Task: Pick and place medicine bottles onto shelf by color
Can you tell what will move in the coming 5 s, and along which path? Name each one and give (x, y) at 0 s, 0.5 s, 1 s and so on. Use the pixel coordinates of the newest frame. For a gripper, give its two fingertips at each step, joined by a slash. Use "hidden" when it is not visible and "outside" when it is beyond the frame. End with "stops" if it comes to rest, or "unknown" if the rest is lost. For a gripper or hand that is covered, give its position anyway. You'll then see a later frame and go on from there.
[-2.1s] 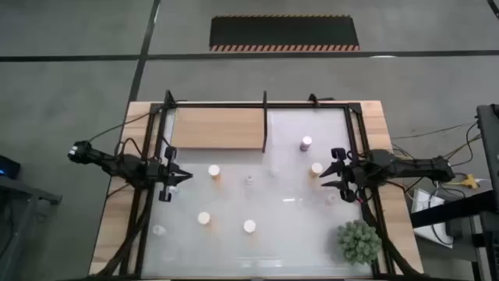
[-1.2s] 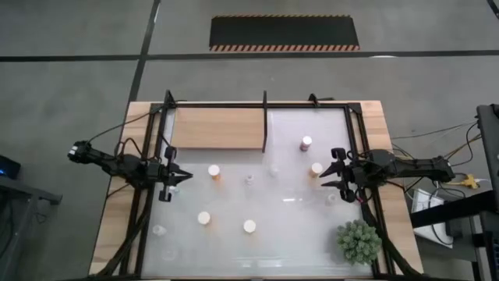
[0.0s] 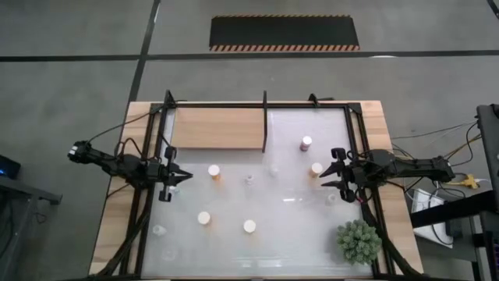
robot's left gripper: (195, 177)/(195, 178) (195, 177)/(195, 178) (194, 178)/(193, 178) (187, 168)/(187, 169) (188, 160)/(188, 160) (201, 155)/(201, 155) (224, 171)/(224, 171) (217, 164)/(218, 173) (218, 162)/(219, 176) (216, 163)/(217, 177) (214, 165)/(216, 178)
robot's right gripper: (320, 186)/(318, 179) (320, 186)/(318, 179) (320, 186)/(318, 179) (327, 181)/(323, 174) (328, 178)/(325, 171) (325, 172)/(323, 165) stops

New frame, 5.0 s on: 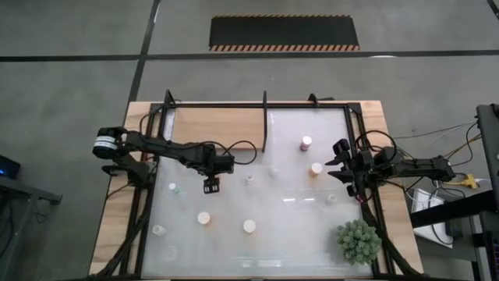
robot's left gripper: (214, 165)/(216, 178) (216, 166)/(217, 175) (218, 147)/(219, 157) (195, 111)/(201, 117) (194, 113)/(201, 119) (196, 115)/(202, 122) (195, 114)/(203, 123) (193, 110)/(200, 120) (201, 114)/(202, 115) (199, 116)/(199, 116) (192, 110)/(192, 111)

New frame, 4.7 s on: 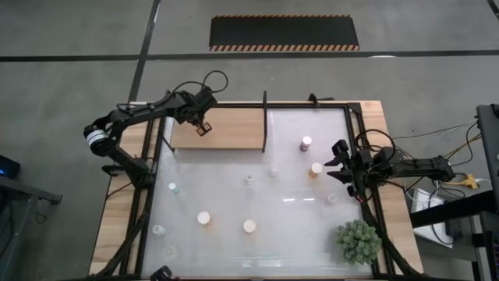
robot's left gripper: (195, 114)/(196, 114) (193, 107)/(193, 108) (196, 113)/(196, 113) (193, 109)/(193, 110) (218, 128)/(218, 129) (219, 140)/(219, 141) (213, 144)/(213, 145) stops
robot's right gripper: (324, 173)/(321, 167) (324, 173)/(321, 167) (324, 173)/(321, 167) (323, 174)/(321, 167) (325, 158)/(325, 151) (312, 149)/(313, 142) (278, 147)/(279, 139) (253, 157)/(253, 150) (246, 171)/(247, 160) (248, 182)/(249, 169) (246, 181)/(246, 171)

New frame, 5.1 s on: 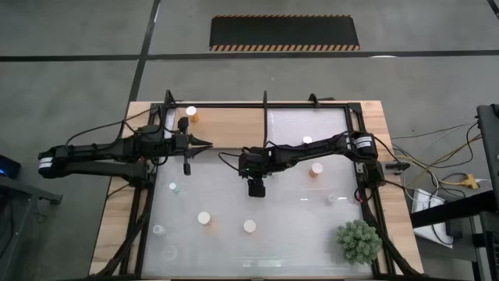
robot's left gripper: (212, 144)/(212, 144) (210, 142)/(210, 143) (206, 135)/(206, 136) (201, 133)/(201, 134) (202, 133)/(202, 134) (202, 133)/(202, 134) (205, 135)/(206, 136) (231, 147)/(231, 147) (247, 134)/(247, 135) (242, 119)/(242, 119) (240, 116)/(241, 117)
robot's right gripper: (246, 181)/(246, 172) (243, 176)/(243, 169) (227, 139)/(228, 133) (233, 114)/(235, 109) (239, 116)/(242, 111) (237, 117)/(241, 110) (238, 112)/(241, 105) (248, 131)/(248, 128) (261, 155)/(261, 155) (264, 157)/(264, 157) (263, 161)/(263, 161)

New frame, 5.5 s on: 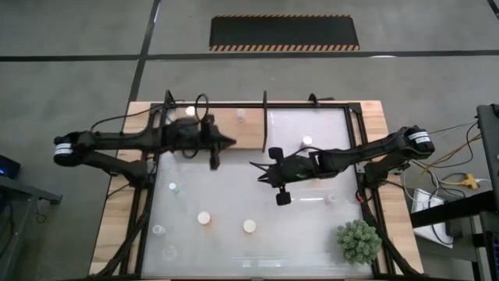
robot's left gripper: (236, 142)/(236, 143) (231, 183)/(231, 183) (211, 208)/(211, 209) (199, 215)/(203, 218) (196, 213)/(210, 223) (197, 212)/(210, 222) (201, 214)/(208, 220) (216, 193)/(220, 203) (217, 133)/(220, 143) (209, 108)/(214, 116) (209, 111)/(214, 119)
robot's right gripper: (257, 179)/(256, 179) (261, 183)/(261, 183) (266, 188)/(266, 187) (267, 191)/(267, 191) stops

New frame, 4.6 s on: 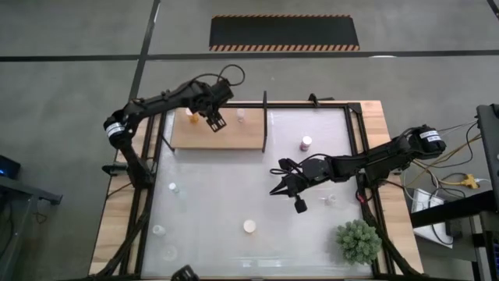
robot's left gripper: (208, 108)/(213, 117) (209, 111)/(214, 118) (208, 110)/(213, 117) (208, 109)/(214, 117) (211, 103)/(217, 111) (215, 121)/(217, 127) (211, 116)/(211, 119) (214, 123)/(215, 125) (246, 172)/(246, 175) (242, 194)/(242, 197) (231, 189)/(230, 192)

